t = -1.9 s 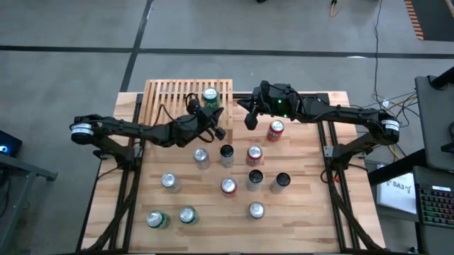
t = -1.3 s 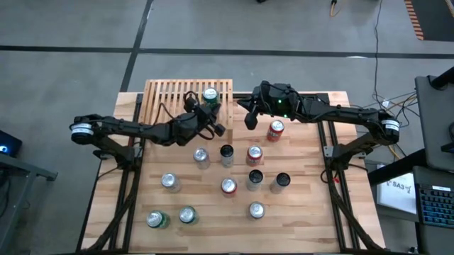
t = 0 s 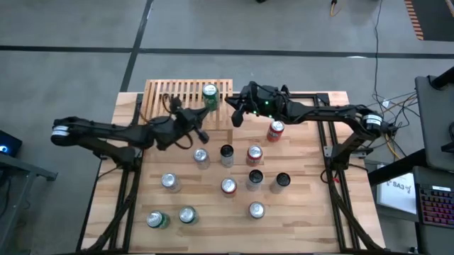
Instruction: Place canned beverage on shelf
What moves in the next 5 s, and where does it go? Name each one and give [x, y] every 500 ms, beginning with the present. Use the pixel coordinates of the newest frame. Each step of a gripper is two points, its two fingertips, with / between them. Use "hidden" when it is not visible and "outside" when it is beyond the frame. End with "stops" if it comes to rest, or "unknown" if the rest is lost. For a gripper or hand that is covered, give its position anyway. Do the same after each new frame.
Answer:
robot's left gripper: [209, 108]/[209, 108] [194, 115]/[194, 115] [183, 122]/[183, 122] [179, 123]/[179, 123] stops
robot's right gripper: [224, 99]/[224, 99] [218, 97]/[218, 97] [221, 101]/[221, 101] [215, 104]/[215, 104] [216, 99]/[216, 99] [218, 96]/[218, 96] [219, 90]/[219, 90] [224, 88]/[224, 88] [222, 85]/[222, 85] stops

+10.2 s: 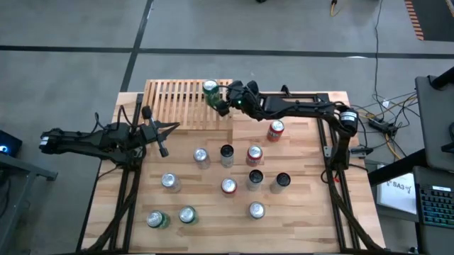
robot's right gripper: [227, 92]/[227, 92] [227, 96]/[227, 96] [223, 95]/[223, 95] [216, 114]/[216, 114] [218, 104]/[218, 104] [224, 99]/[224, 99] [223, 98]/[223, 98] [220, 99]/[220, 99] [219, 100]/[219, 100] stops

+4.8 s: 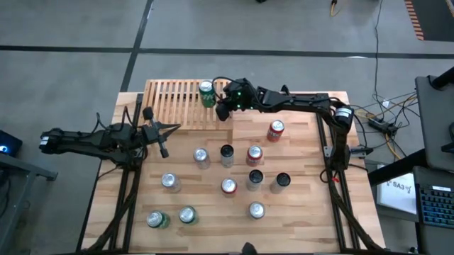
green soda can: [207, 94] [206, 94] [206, 94] [204, 94] [204, 93] [203, 93] [202, 92] [201, 92] [200, 92] stops
robot's right gripper: [218, 103]/[218, 103] [214, 102]/[214, 102] [217, 101]/[217, 101] [214, 100]/[214, 100] [214, 101]/[214, 101] [212, 100]/[212, 100] [211, 98]/[211, 98] [209, 103]/[209, 103] [207, 95]/[207, 95] [205, 97]/[205, 97] [203, 96]/[203, 96]

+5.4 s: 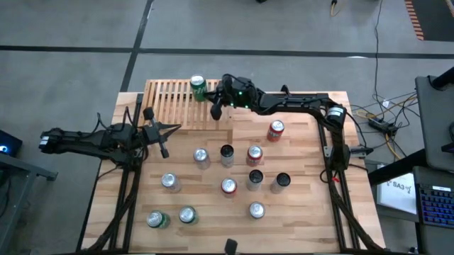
green soda can: [199, 89] [198, 88] [198, 88] [198, 88] [198, 88] [198, 87] [199, 84] [199, 83] stops
robot's left gripper: [181, 125]/[181, 125] [181, 125]/[181, 125] [191, 134]/[191, 134] [201, 115]/[201, 115] [198, 101]/[198, 101] [198, 96]/[198, 96] [197, 94]/[197, 94] [200, 92]/[200, 92] [198, 91]/[198, 91] [197, 90]/[197, 90] [198, 107]/[198, 107]
robot's right gripper: [203, 94]/[203, 94] [201, 95]/[201, 95] [213, 97]/[213, 97] [240, 96]/[240, 96] [238, 100]/[238, 100] [238, 100]/[238, 100] [238, 100]/[238, 100] [238, 100]/[238, 100] [238, 100]/[238, 100] [238, 101]/[238, 101] [240, 107]/[240, 107]

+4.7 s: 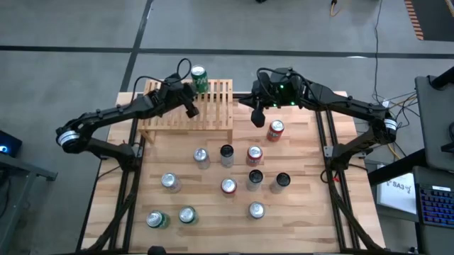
silver can with black lid: [255, 180] [255, 180] [255, 180] [255, 180] [255, 180] [255, 180] [254, 180] [254, 180] [250, 176] [242, 167] [227, 151]
robot's left gripper: [196, 92]/[196, 92] [201, 120]/[201, 120] [210, 150]/[210, 150] [210, 169]/[210, 169] [209, 168]/[209, 168] [206, 161]/[206, 161] [205, 159]/[205, 159] [205, 157]/[205, 157] [204, 154]/[204, 154] [202, 148]/[202, 148] [196, 145]/[196, 145]
robot's right gripper: [238, 102]/[238, 102] [241, 116]/[241, 116] [248, 152]/[248, 152] [260, 181]/[260, 181] [259, 185]/[258, 184] [257, 185]/[254, 171] [258, 189]/[256, 171] [255, 188]/[255, 172] [256, 182]/[256, 170] [244, 173]/[244, 160] [231, 156]/[231, 144]

